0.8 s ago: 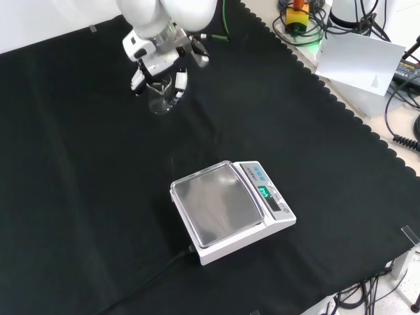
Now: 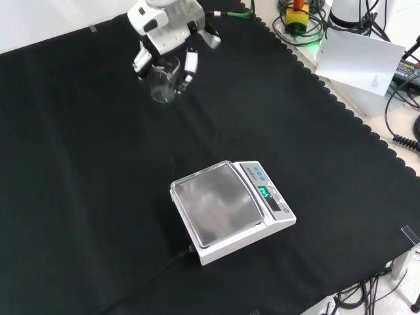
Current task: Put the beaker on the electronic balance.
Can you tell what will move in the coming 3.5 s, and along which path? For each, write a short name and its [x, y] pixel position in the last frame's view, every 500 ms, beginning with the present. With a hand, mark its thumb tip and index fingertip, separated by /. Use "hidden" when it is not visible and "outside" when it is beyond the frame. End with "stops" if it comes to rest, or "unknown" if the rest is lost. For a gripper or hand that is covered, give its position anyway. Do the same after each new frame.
clear glass beaker: [164, 79] [187, 116] [201, 145] [208, 163] [213, 177] stops
white robot hand: [179, 91]/[143, 78] [205, 126]/[165, 119] [221, 154]/[182, 154] [228, 169]/[191, 173] [233, 181]/[198, 187] [235, 177]/[195, 189] [237, 170]/[185, 190] [241, 165]/[180, 183]

